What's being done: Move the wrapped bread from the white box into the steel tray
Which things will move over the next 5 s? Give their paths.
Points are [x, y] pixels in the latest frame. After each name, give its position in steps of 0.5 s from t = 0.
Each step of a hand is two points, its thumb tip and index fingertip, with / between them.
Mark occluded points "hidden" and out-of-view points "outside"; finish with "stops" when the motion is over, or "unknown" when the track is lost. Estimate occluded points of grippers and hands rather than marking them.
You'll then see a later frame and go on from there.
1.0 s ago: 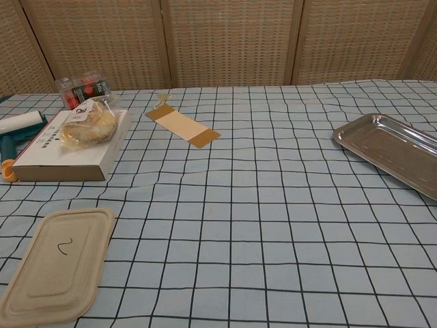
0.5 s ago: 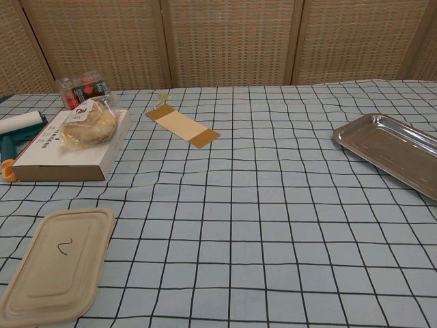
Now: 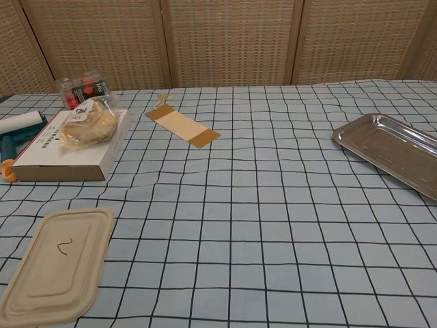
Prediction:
bread in clear plastic wrapper: [89, 124] [89, 124] [89, 123] [91, 117] [119, 99] [208, 116] [249, 173] stops
left robot hand: outside [38, 125]/[68, 75] [59, 134]/[85, 86] [80, 131]/[100, 89] [105, 116]/[124, 71] [194, 133]/[213, 86] [224, 143]/[252, 83] [91, 107]/[119, 28] outside outside outside
right robot hand: outside outside outside outside outside outside outside outside outside [307, 204]/[266, 128] [257, 205]/[225, 138]

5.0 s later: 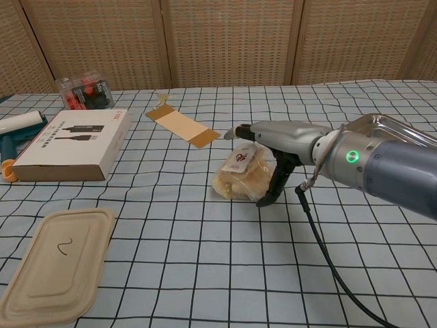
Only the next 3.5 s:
bread in clear plastic wrapper: [247, 173] [243, 174] [257, 146] [374, 103] [400, 127] [405, 147] [411, 153] [412, 153]
right robot hand: [257, 205]/[225, 138] [253, 203]/[229, 156] [260, 167]/[248, 125] [371, 122]/[367, 83] [405, 137]/[397, 99] [411, 147]/[399, 90] outside outside

